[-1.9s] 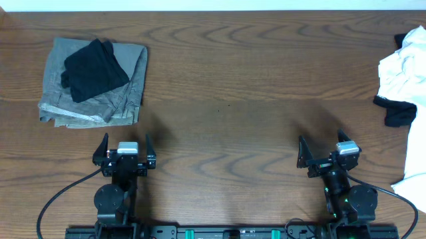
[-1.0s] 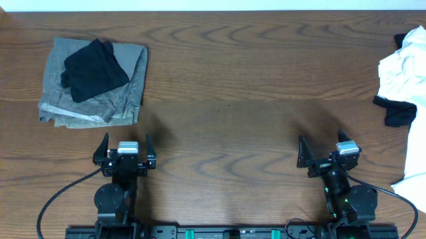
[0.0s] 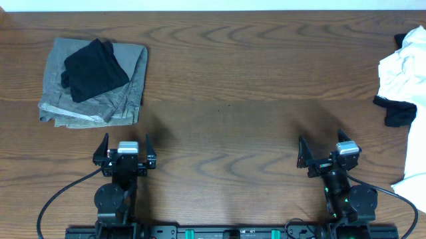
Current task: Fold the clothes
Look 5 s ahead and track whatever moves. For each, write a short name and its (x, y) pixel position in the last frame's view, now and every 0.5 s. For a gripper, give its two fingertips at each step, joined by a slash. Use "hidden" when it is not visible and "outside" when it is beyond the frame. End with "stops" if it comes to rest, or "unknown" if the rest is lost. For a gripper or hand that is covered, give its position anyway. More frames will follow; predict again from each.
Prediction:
robot's left gripper: (109, 134)/(146, 135) (109, 134)/(146, 135) (109, 134)/(146, 135) (109, 134)/(146, 135) (109, 134)/(146, 135) (109, 134)/(146, 135) (111, 131)/(149, 133) (94, 111)/(140, 116) (106, 35)/(153, 52) (130, 49)/(166, 61) (134, 55)/(169, 63)
robot's right gripper: (301, 136)/(336, 130) (301, 136)/(336, 130) (301, 136)/(336, 130) (301, 136)/(336, 130) (301, 136)/(336, 130) (302, 135)/(337, 131) (307, 134)/(342, 131) (326, 120)/(368, 119) (339, 62)/(387, 63) (379, 34)/(424, 41) (393, 65)/(413, 69)

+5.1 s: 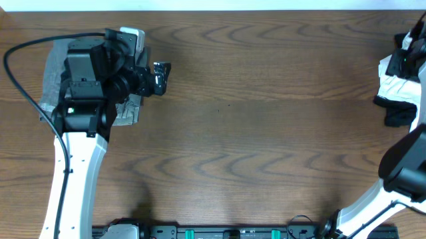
white t-shirt: (411, 103) (411, 103) (411, 103) (411, 103) (412, 102) (403, 98) (349, 92) (297, 90) (282, 90) stops
robot's left gripper: (136, 58)/(170, 66) (140, 66)/(172, 72) (141, 67)/(172, 72) (141, 67)/(172, 73) (141, 68)/(172, 73) (141, 68)/(172, 73) (141, 68)/(172, 73) (139, 70)/(171, 75) (136, 72)/(168, 76) (167, 69)/(180, 72) (169, 92)/(174, 93)
robot's right gripper: (395, 71)/(415, 76) (386, 87)/(406, 93) (379, 89)/(398, 94) (387, 90)/(390, 91) (404, 75)/(404, 75) (385, 37)/(385, 37) (258, 51)/(258, 51) (183, 98)/(190, 94) (210, 72)/(229, 65) (299, 44)/(320, 45) (310, 49)/(332, 49)

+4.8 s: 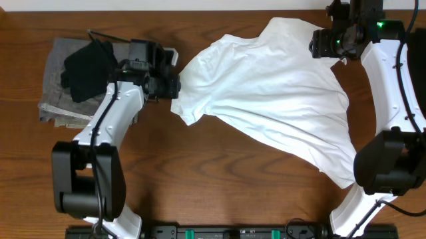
robot's left gripper: (173, 84)/(180, 85) (165, 95)/(170, 95) (163, 104)/(176, 105) (166, 106)/(179, 107) (167, 105)/(179, 106) (168, 103)/(180, 104) (168, 103)/(181, 104) (169, 103)/(174, 104) (166, 99)/(168, 100) (168, 100)/(176, 100) (168, 102)/(177, 102)

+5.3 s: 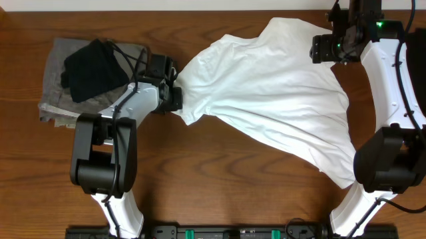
white t-shirt: (280, 91) (270, 94) (262, 95) (262, 95) (262, 95) (262, 95) (262, 95) (262, 95) (266, 92) (272, 88) (265, 88)
robot's left gripper: (171, 103)/(173, 103) (154, 108)/(155, 108) (141, 109)/(150, 109) (156, 106)/(166, 104) (160, 121)/(170, 119) (165, 115)/(174, 113) (165, 116)/(175, 114) stops
robot's right gripper: (310, 53)/(336, 53) (310, 53)/(336, 53) (310, 54)/(336, 53) (310, 55)/(336, 55) (312, 62)/(338, 61) (314, 72)/(337, 71) (330, 93)/(350, 97) (320, 108)/(327, 111) (331, 96)/(331, 96) (336, 87)/(336, 87) (279, 109)/(281, 109)

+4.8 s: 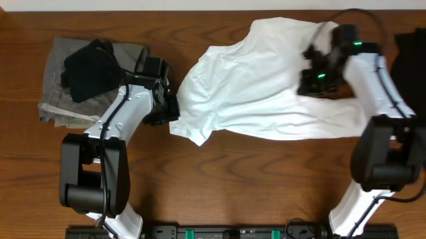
white t-shirt: (268, 88) (260, 88) (258, 88) (258, 88) (258, 88) (251, 89) (236, 100) (232, 104) (232, 104) (230, 104) (227, 104)
robot's left gripper: (164, 118)/(174, 116) (162, 118)/(176, 116) (165, 116)/(173, 114) (196, 64)/(197, 64) (216, 63)/(216, 64) (196, 67)/(197, 67) (173, 105)/(173, 105) (180, 52)/(181, 52) (212, 23)/(213, 23) (215, 44)/(216, 44) (194, 57)/(194, 57)
robot's right gripper: (294, 95)/(294, 95) (281, 97)/(302, 93) (330, 66)/(335, 66) (324, 66)/(335, 67) (324, 74)/(351, 79) stops

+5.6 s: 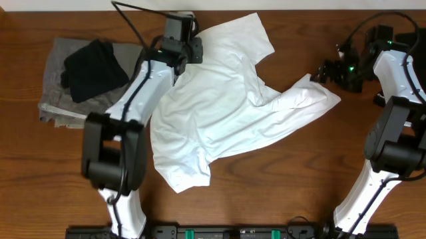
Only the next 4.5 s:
robot's left gripper: (189, 45)/(190, 45) (187, 63)/(188, 63) (190, 72)/(191, 72) (190, 71)/(191, 71) (187, 71)/(188, 71) stops
robot's right gripper: (310, 81)/(334, 89) (294, 94)/(318, 100) (283, 100)/(308, 102) (305, 139)/(336, 145) (321, 134)/(349, 141) (305, 85)/(334, 87) (287, 91)/(311, 86) (292, 101)/(303, 99) (292, 110)/(292, 110) (283, 121)/(283, 121)

